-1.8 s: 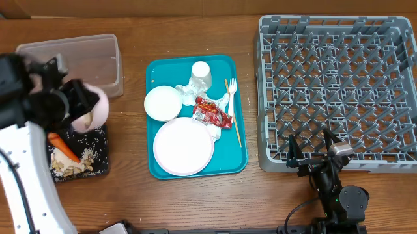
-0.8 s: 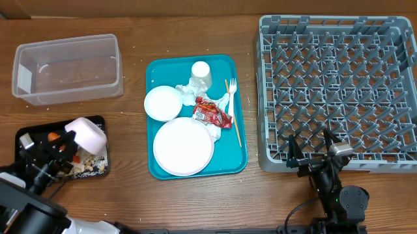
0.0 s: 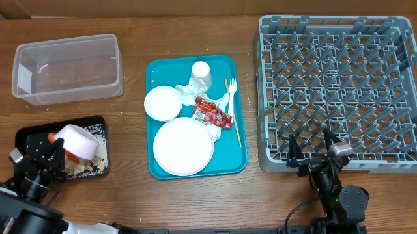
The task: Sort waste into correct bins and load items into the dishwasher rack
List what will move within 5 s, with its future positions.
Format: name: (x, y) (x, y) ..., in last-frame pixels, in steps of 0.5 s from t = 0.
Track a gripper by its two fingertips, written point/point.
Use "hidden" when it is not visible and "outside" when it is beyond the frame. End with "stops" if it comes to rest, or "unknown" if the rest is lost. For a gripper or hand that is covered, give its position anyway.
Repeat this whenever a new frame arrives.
pink bowl: (77, 142) (97, 107) (126, 63) (161, 57) (170, 68) stops
red wrapper: (212, 113) (212, 113) (212, 113) (212, 113) (212, 113) (212, 113) (212, 113) (213, 109) (215, 100) (217, 91) (167, 59)
robot's left gripper: (63, 139)/(63, 139) (67, 111)/(67, 111) (144, 60)/(144, 60) (181, 64)/(181, 64) (172, 70)/(184, 72) (181, 79)/(211, 89) (195, 103)/(222, 113) (184, 103)/(212, 113) (198, 109)/(212, 114) (207, 96)/(207, 96) (163, 51)/(163, 51)

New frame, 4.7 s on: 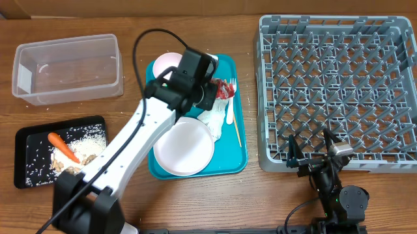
red wrapper: (218, 88) (141, 44) (104, 51) (90, 77) (90, 77) (90, 77) (90, 77) (90, 77) hidden (90, 72) (90, 71)
crumpled white napkin: hidden (193, 92) (193, 92) (193, 92) (193, 92) (193, 92) (195, 94) (195, 97) (139, 67) (81, 77) (68, 81)
robot's left gripper: (206, 91)/(206, 91) (124, 45)/(124, 45) (63, 67)/(84, 59) (107, 61)/(136, 55) (189, 81)/(217, 86) (186, 83)/(213, 86) (199, 86)/(200, 86) (192, 92)/(192, 92) (129, 48)/(129, 48) (49, 67)/(76, 53) (89, 75)/(116, 62)

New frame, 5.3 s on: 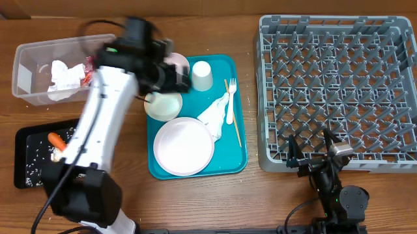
red wrapper: (90, 70) (90, 70) (90, 70) (90, 70) hidden (95, 70) hidden (98, 71) (98, 71) hidden (98, 71)
long white napkin: (214, 118) (214, 118) (211, 121) (198, 106) (143, 61) (79, 77) hidden (76, 79) (76, 79) (76, 79) hidden
robot's left gripper: (158, 87)/(188, 84) (198, 104)/(222, 111) (199, 113)/(209, 117) (205, 98)/(205, 98) (106, 46)/(106, 46) (50, 80)/(80, 64) (88, 72)/(120, 58) (162, 90)/(197, 91) (186, 102)/(217, 106) (137, 88)/(168, 82) (86, 106)/(108, 83)
robot's right gripper: (291, 135)/(323, 129) (291, 135)/(323, 129) (291, 135)/(323, 129) (291, 135)/(323, 129) (291, 135)/(323, 129) (291, 135)/(323, 129) (291, 135)/(323, 129) (291, 135)/(323, 129) (291, 135)/(323, 129) (291, 135)/(323, 129) (278, 145)/(303, 129)

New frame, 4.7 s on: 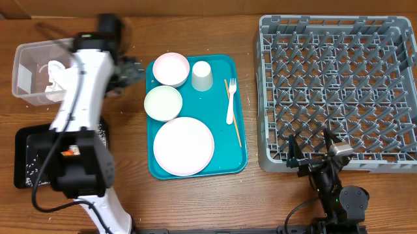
pink plate: (184, 146) (184, 146) (184, 146) (184, 146) (184, 146) (184, 146) (186, 146) (217, 129) (288, 84) (360, 40) (371, 35)
robot's left gripper: (105, 96)/(133, 80) (79, 109)/(100, 84) stops
robot's right gripper: (291, 135)/(324, 129) (271, 159)/(285, 138) (283, 157)/(296, 130) (241, 86)/(265, 71) (189, 123)/(217, 106) (199, 138)/(217, 130) (207, 139)/(213, 137) (232, 134)/(232, 134) (297, 69)/(297, 69) (411, 40)/(411, 40) (410, 38)/(410, 38)

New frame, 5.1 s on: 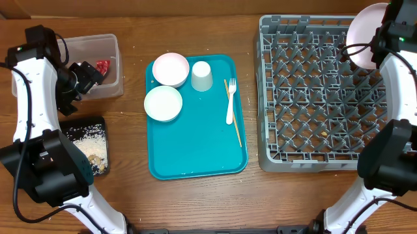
pink plate: (371, 36) (367, 51) stops
white cup: (202, 76) (202, 76) (202, 76) (202, 76) (202, 76) (202, 76) (263, 43) (299, 55) (321, 63) stops
white bowl: (163, 103) (163, 103) (163, 103) (163, 103) (163, 103) (163, 103) (163, 103) (163, 103) (163, 103) (165, 105) (170, 109)
robot's right gripper: (409, 39)/(409, 39) (354, 39)/(378, 39) (223, 57)/(251, 50) (186, 75)/(211, 64) (189, 77)/(213, 68) (198, 74)/(212, 69) (265, 31)/(284, 31) (323, 38)/(349, 44) (313, 42)/(344, 50) (223, 63)/(249, 60) (171, 112)/(193, 110)

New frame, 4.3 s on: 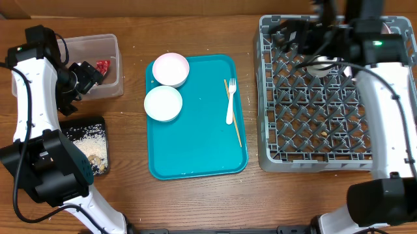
white bowl: (163, 103) (168, 108) (173, 112) (189, 118) (207, 123) (203, 126) (199, 129) (198, 129) (198, 129) (199, 131) (205, 132)
robot's right gripper: (265, 37)/(291, 39) (177, 99)/(204, 95) (179, 112)/(195, 112) (218, 115)/(230, 115) (192, 114)/(209, 112) (187, 137)/(202, 133) (184, 126)/(201, 122) (175, 142)/(190, 137) (181, 139)/(185, 137) (181, 141)/(186, 139) (188, 139)/(188, 139)

